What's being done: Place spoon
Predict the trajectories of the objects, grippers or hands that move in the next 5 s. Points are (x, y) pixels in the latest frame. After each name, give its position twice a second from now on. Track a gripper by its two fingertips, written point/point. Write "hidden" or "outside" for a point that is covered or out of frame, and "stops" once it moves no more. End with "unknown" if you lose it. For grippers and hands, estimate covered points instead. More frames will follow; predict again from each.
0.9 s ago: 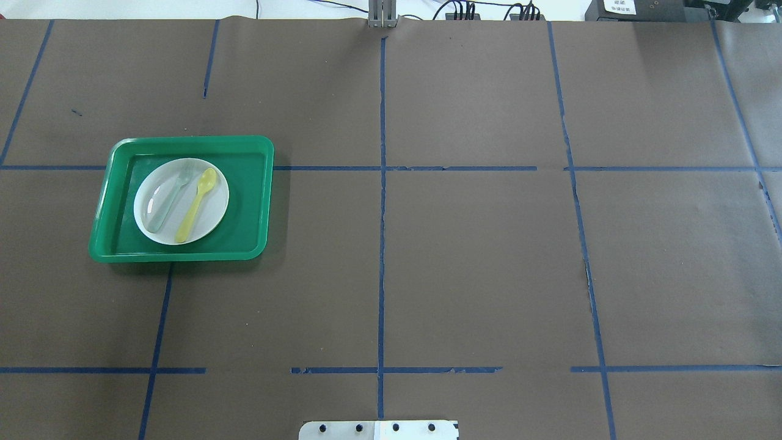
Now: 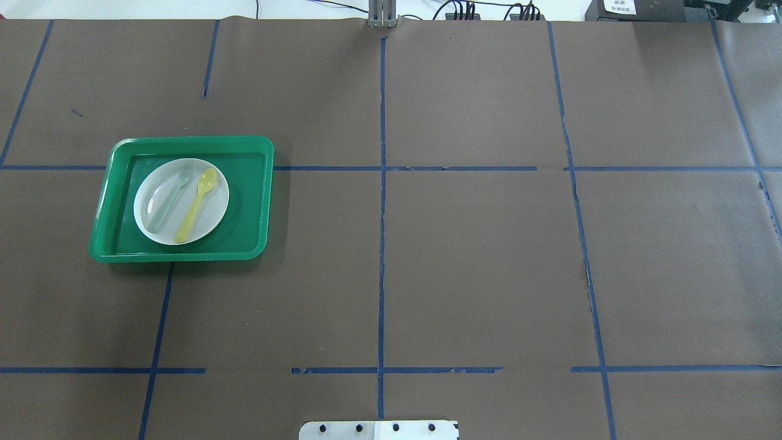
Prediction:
yellow plastic spoon: (197, 203) (197, 203) (197, 203) (197, 203) (197, 203) (195, 204) (195, 204) (197, 206) (195, 207) (205, 197) (224, 188)
robot's left gripper: outside outside (73, 177)/(112, 192) (149, 185)/(186, 197) (174, 191)/(204, 200) (181, 200)/(201, 206) (184, 206)/(202, 211) (189, 208)/(202, 212) (190, 211)/(197, 213) (189, 206)/(197, 208) (221, 191)/(229, 191)

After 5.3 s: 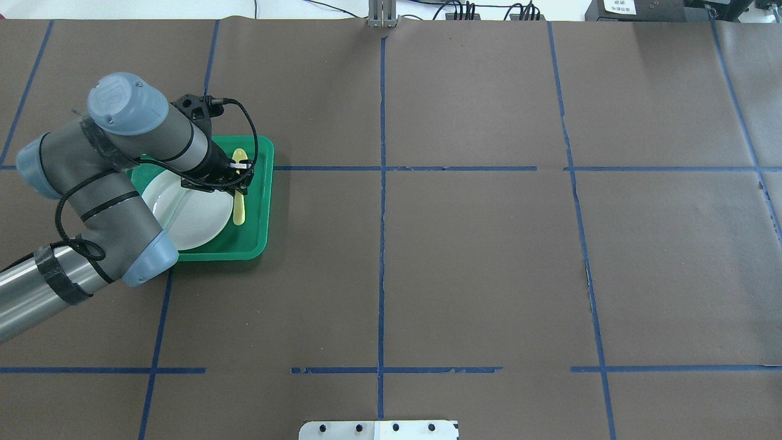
yellow plastic spoon: (240, 185) (247, 193) (250, 198) stops
robot's left gripper: (235, 191)/(243, 190) (242, 199)/(251, 198) (241, 201)/(254, 199) (238, 189)/(255, 187) (190, 161)/(233, 156) (71, 136)/(120, 141) outside outside outside outside outside

